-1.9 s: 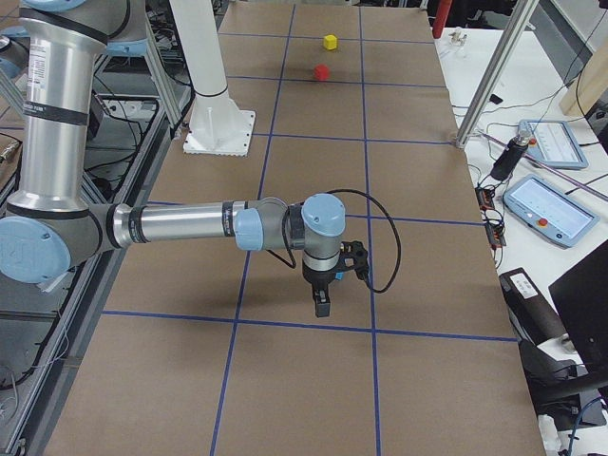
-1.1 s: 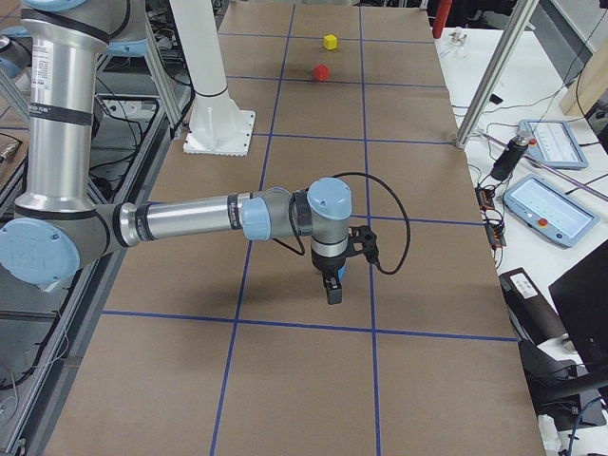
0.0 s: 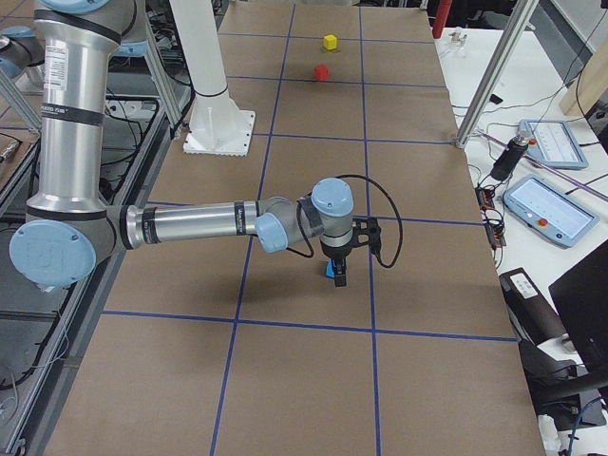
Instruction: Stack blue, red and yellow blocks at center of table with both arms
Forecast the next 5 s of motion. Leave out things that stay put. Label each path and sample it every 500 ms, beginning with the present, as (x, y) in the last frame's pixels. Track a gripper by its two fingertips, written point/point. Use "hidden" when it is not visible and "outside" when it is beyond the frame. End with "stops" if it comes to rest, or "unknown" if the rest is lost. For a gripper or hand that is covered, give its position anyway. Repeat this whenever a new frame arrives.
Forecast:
blue block: (335, 268) (335, 268) (335, 268) (339, 259) (345, 242) (352, 225) (358, 200) (362, 174) (355, 157) (347, 140) (345, 135)
robot's right gripper: (338, 254)/(341, 283) (337, 249)/(334, 274) (338, 246)/(335, 269) (343, 253)/(340, 275) (339, 260)/(337, 275) (348, 231)/(348, 244) (363, 179)/(365, 190) (356, 143)/(358, 153) (349, 130)/(350, 139) stops

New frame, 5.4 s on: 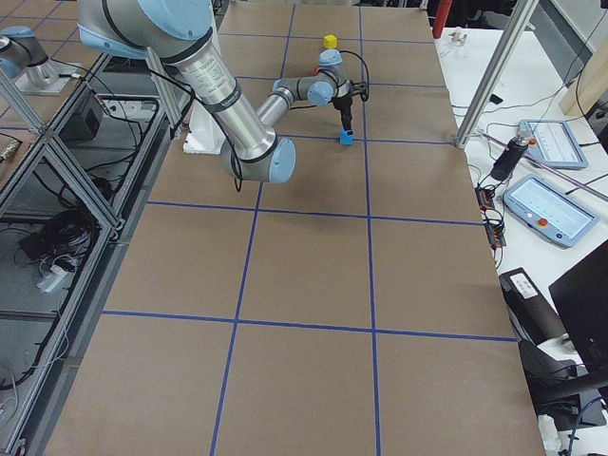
red block: (321, 72) (321, 72) (321, 72) (321, 72) (321, 72) (321, 72) (322, 72) (323, 72) (333, 71) (343, 70) (348, 86)
robot's left gripper: outside outside (369, 15)/(362, 23) (353, 56)/(344, 63) (332, 63)/(321, 70) (328, 65)/(316, 71) (328, 70)/(316, 76) (325, 74)/(318, 77) (334, 68)/(328, 72) (344, 71)/(342, 76) (352, 81)/(351, 87)
robot's right gripper: (350, 121)/(351, 135) (375, 114)/(377, 131) (390, 138)/(396, 157) (389, 178)/(401, 199) (385, 205)/(400, 227) (384, 207)/(399, 230) (382, 211)/(397, 234) (382, 212)/(397, 235) (377, 220)/(391, 244) (369, 246)/(379, 273) (354, 278)/(362, 308)

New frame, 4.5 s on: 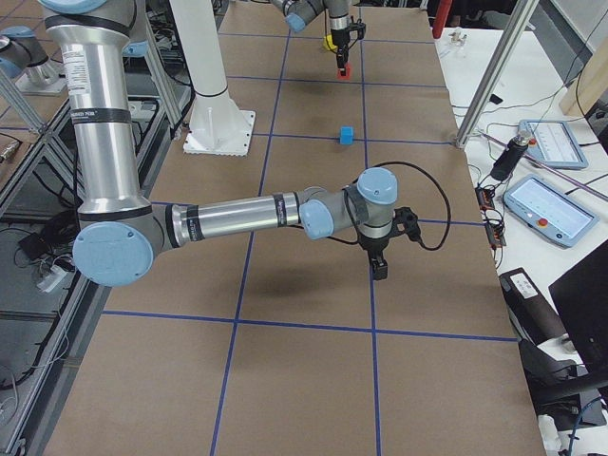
red block: (344, 70) (348, 87) (351, 101) (349, 111) (348, 120) (348, 122) stops
robot's left gripper: (345, 72)/(343, 77) (352, 83)/(352, 89) (351, 103)/(351, 110) (348, 116)/(348, 124) (347, 119)/(347, 127) stops
robot's right gripper: (367, 249)/(377, 276) (354, 279)/(361, 309) stops

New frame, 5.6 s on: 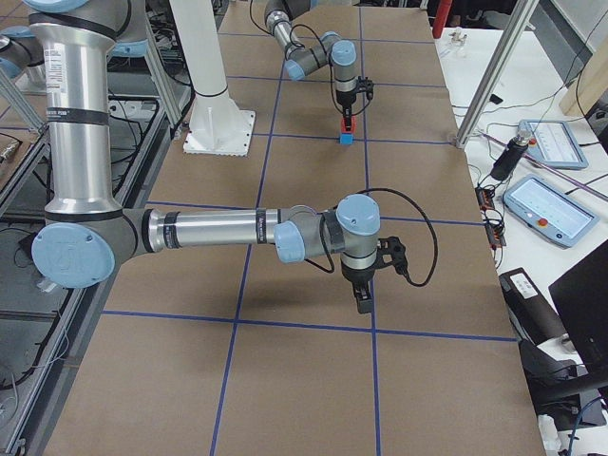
robot's left gripper: (348, 123)/(348, 131) (349, 121)/(349, 133) (352, 114)/(351, 127) (357, 79)/(353, 91) (358, 40)/(349, 51) (345, 26)/(334, 34) (339, 31)/(328, 38) (336, 34)/(325, 40) (338, 37)/(328, 43) (337, 41)/(326, 47) (334, 45)/(326, 49)

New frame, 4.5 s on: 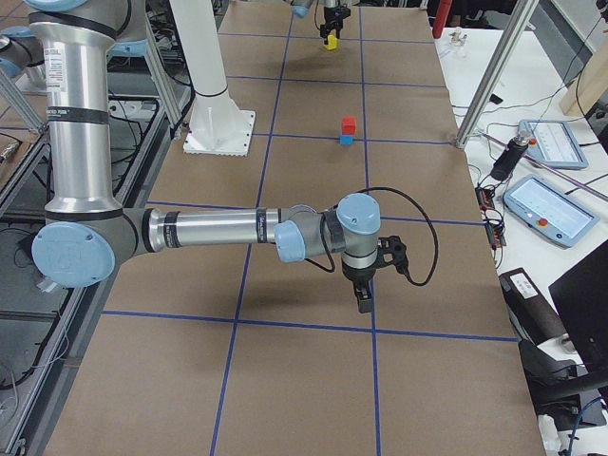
yellow block: (330, 42) (338, 46) (345, 49) (353, 53) (352, 80) (351, 107) (351, 109) (350, 112) stops
robot's left gripper: (336, 41)/(325, 47) (334, 45)/(326, 49) (341, 48)/(336, 51) (360, 59)/(356, 62) (356, 79)/(355, 85) (355, 105)/(355, 113) (353, 113)/(354, 121) stops

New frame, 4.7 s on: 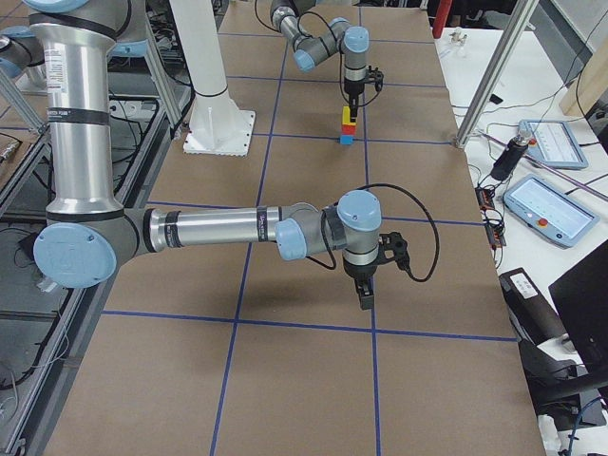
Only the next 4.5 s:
robot's left gripper: (352, 114)/(352, 123) (352, 113)/(352, 123) (352, 107)/(351, 120) (348, 78)/(345, 91) (354, 32)/(346, 43) outside/(344, 6) outside stops

